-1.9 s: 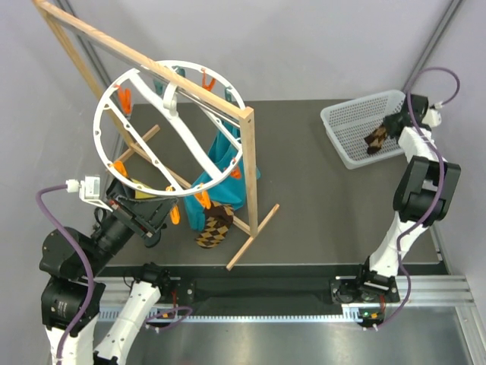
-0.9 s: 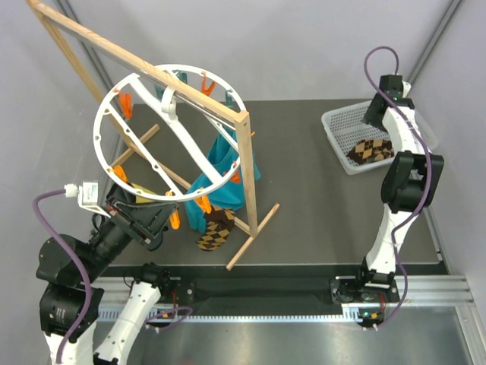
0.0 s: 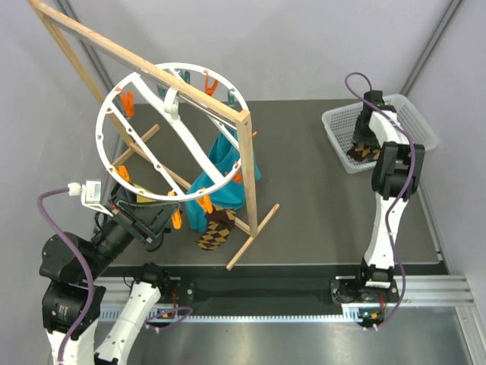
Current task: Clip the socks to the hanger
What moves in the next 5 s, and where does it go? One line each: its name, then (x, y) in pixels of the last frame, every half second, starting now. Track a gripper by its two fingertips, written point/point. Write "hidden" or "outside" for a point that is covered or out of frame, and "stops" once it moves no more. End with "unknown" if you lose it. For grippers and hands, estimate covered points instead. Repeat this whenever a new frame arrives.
brown argyle sock: (367, 151) (367, 143) (356, 151) (327, 196) (284, 251) (232, 274) (200, 259) (198, 248) (198, 236) (196, 228) (200, 224)
robot's right gripper: (359, 148)/(371, 150) (362, 144)/(362, 144) (370, 126)/(370, 126) (325, 200)/(325, 200) (288, 247)/(288, 247) (226, 278)/(226, 278) (204, 253)/(204, 253) (199, 244)/(199, 244) (205, 228)/(205, 228) (204, 219)/(204, 219) (205, 211)/(205, 211)

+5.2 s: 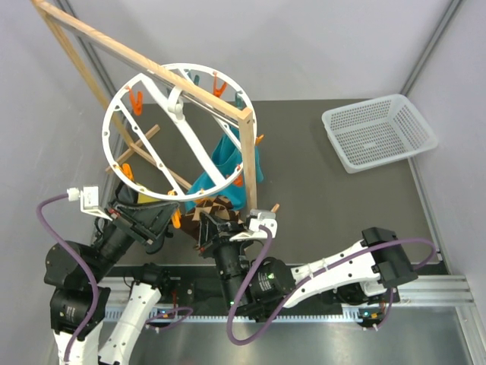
orange clothes peg: (175, 212) (175, 212) (176, 209) (176, 204) (182, 200) (192, 196) stops
robot's left gripper: (174, 200)/(176, 202) (174, 201)/(177, 202) (174, 200)/(177, 202) (171, 204)/(181, 209) (145, 216)/(163, 226) (147, 222)/(165, 228) (158, 224)/(175, 226) (158, 225)/(175, 226) (158, 228)/(174, 231) (161, 229)/(177, 230) (163, 230)/(180, 229)
robot's right gripper: (205, 211)/(205, 211) (203, 211)/(203, 211) (199, 212)/(199, 212) (198, 212)/(200, 213) (201, 228)/(225, 226) (210, 257)/(237, 243) (257, 254)/(280, 241) (281, 194)/(302, 203) (286, 116)/(295, 131) (285, 161)/(309, 164) (289, 219)/(309, 217)

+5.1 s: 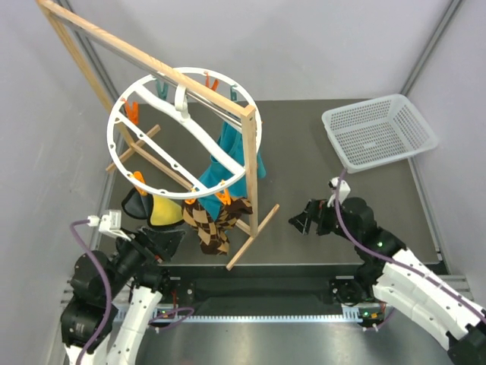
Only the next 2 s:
robot's left gripper: (166, 231)/(183, 230) (199, 215)/(209, 216) (211, 207)/(210, 216) (212, 210)/(211, 220) (213, 212)/(215, 218)
robot's right gripper: (290, 220)/(309, 217) (298, 215)/(314, 211) (297, 213)/(313, 212) (309, 203)/(320, 205) (310, 205)/(321, 210)

